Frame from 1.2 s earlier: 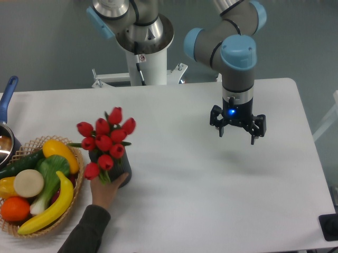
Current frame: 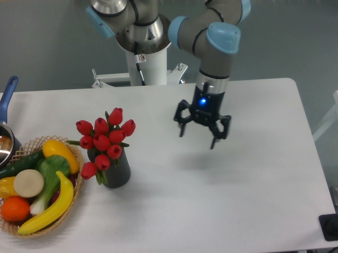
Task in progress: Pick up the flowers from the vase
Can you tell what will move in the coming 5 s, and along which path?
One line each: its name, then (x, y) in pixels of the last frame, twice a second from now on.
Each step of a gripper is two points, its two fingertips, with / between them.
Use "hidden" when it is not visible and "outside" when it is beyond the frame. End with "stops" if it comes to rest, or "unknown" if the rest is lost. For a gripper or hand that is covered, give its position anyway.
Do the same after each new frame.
red tulip bouquet: (104, 144) (104, 144) (104, 144) (103, 145) (100, 146) (97, 145) (98, 132) (112, 107) (143, 94) (191, 111) (240, 128)
gripper: (210, 146)/(181, 135) (168, 153)/(142, 135) (136, 147)/(112, 125) (117, 153)/(96, 129) (108, 160)/(91, 139) (101, 151)/(101, 151) (99, 141)/(99, 141) (106, 122)/(106, 122) (135, 107)/(135, 107) (203, 122)/(203, 122) (246, 129)/(246, 129)

